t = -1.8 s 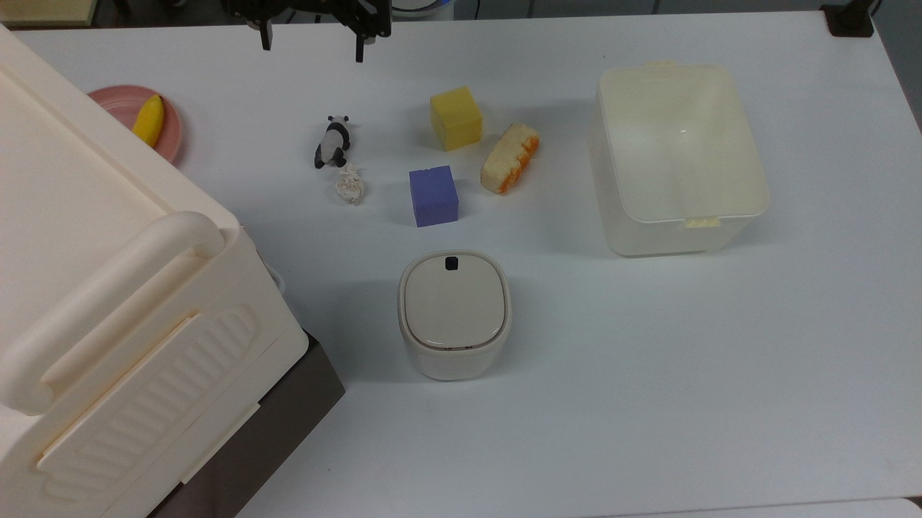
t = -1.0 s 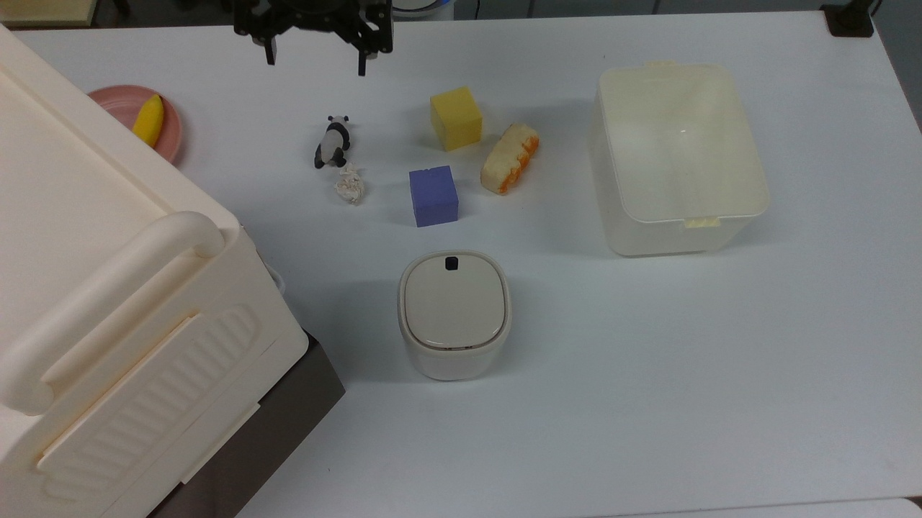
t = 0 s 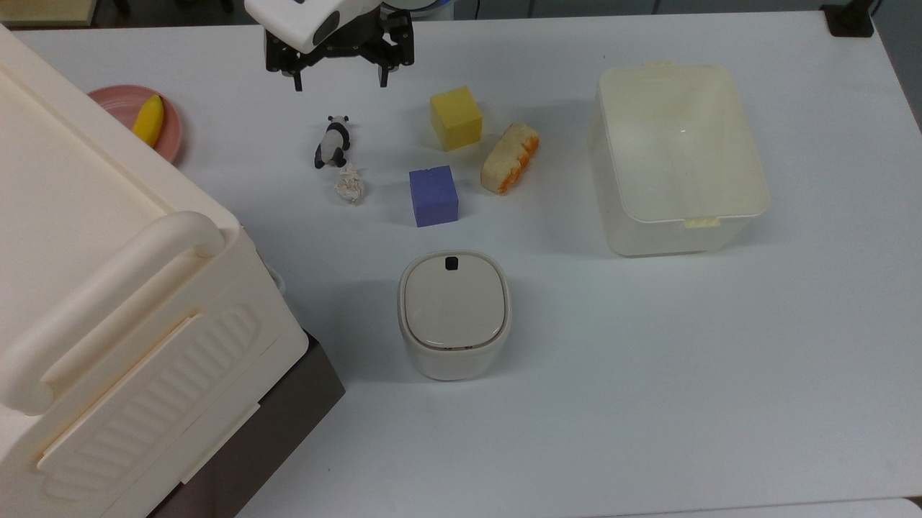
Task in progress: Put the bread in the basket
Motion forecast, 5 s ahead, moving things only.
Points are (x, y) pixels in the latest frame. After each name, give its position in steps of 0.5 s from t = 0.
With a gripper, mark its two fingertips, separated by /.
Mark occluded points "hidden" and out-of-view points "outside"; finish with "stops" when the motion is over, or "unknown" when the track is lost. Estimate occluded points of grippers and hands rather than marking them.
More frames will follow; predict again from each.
gripper: (301, 87)/(378, 84) (300, 84)/(377, 81) (300, 84)/(377, 81) (300, 86)/(377, 81) (343, 99)/(418, 90) (418, 115)/(484, 98) (484, 112)/(538, 88) (479, 117)/(527, 90) (456, 144)/(496, 106) (458, 153)/(491, 112) (491, 153)/(515, 108)

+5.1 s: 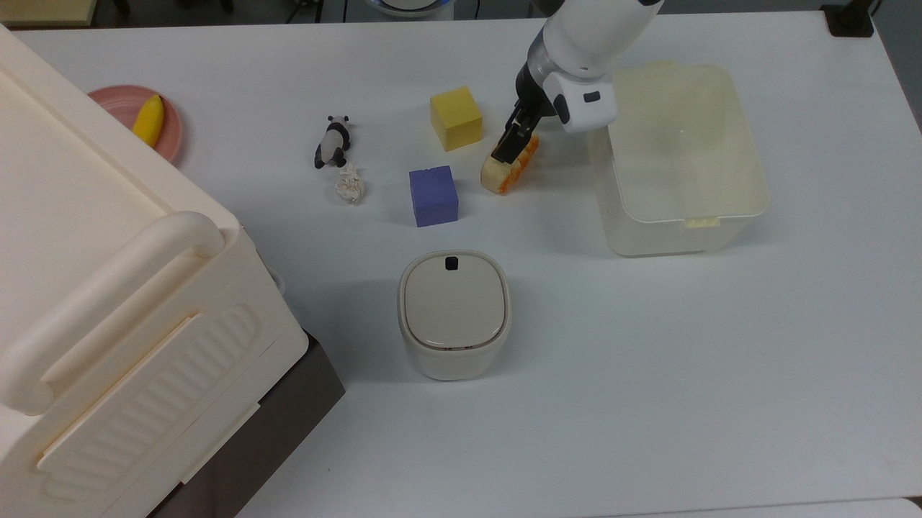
toasted bread piece: (510, 158) (510, 158) (510, 161) (531, 169) (537, 171) stops
gripper: (497, 156)/(519, 111) (503, 174)/(517, 127) (505, 195)/(511, 146) (514, 188)/(546, 155) (502, 163)/(549, 140) (494, 147)/(553, 141) (484, 146)/(543, 143) (486, 146)/(545, 137) (501, 152)/(555, 131) (509, 185)/(527, 140) (511, 208)/(513, 158)

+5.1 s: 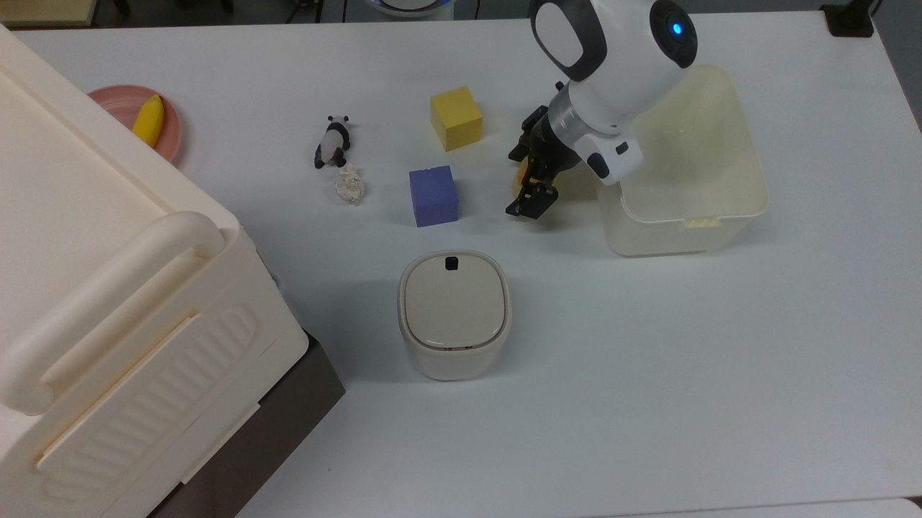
toasted bread piece: (539, 173) (548, 176) (560, 182) (542, 184) (488, 168) (520, 119) (622, 100) (666, 95) (653, 144) (650, 175) (648, 175)
gripper: (511, 211)/(513, 161) (524, 214)/(523, 165) (530, 197)/(529, 185) (524, 196)/(524, 191) (427, 183)/(429, 177) (476, 121)/(481, 117) (592, 93)/(598, 92) (628, 88)/(633, 86) (630, 99)/(639, 95) (612, 105)/(661, 85) (605, 108)/(655, 88)

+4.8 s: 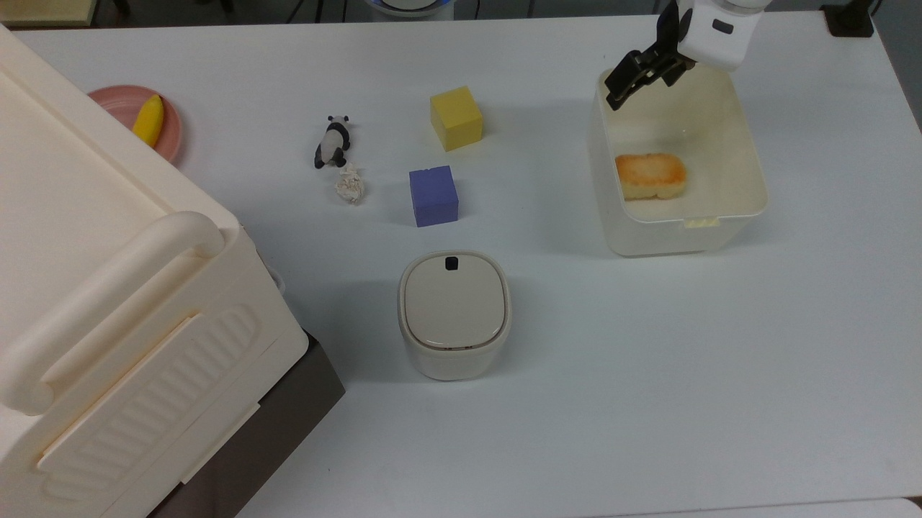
gripper: (612, 106)/(661, 85) (510, 105)/(579, 98) (224, 2)/(313, 24) outside/(286, 19) outside/(267, 16) outside/(290, 20) (247, 17)/(329, 43) (292, 40)/(374, 64) (291, 39)/(372, 64) (293, 41)/(374, 65) (307, 42)/(389, 53)

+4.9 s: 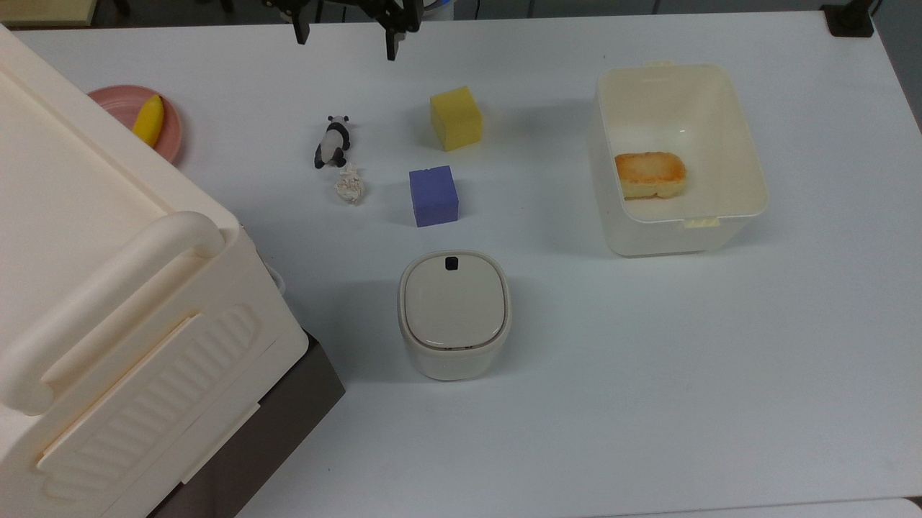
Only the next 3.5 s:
gripper: (308, 43)/(389, 57) (305, 34)/(388, 42) (311, 35)/(394, 42) (312, 34)/(395, 41) (324, 35)/(408, 39) (338, 30)/(420, 25) stops

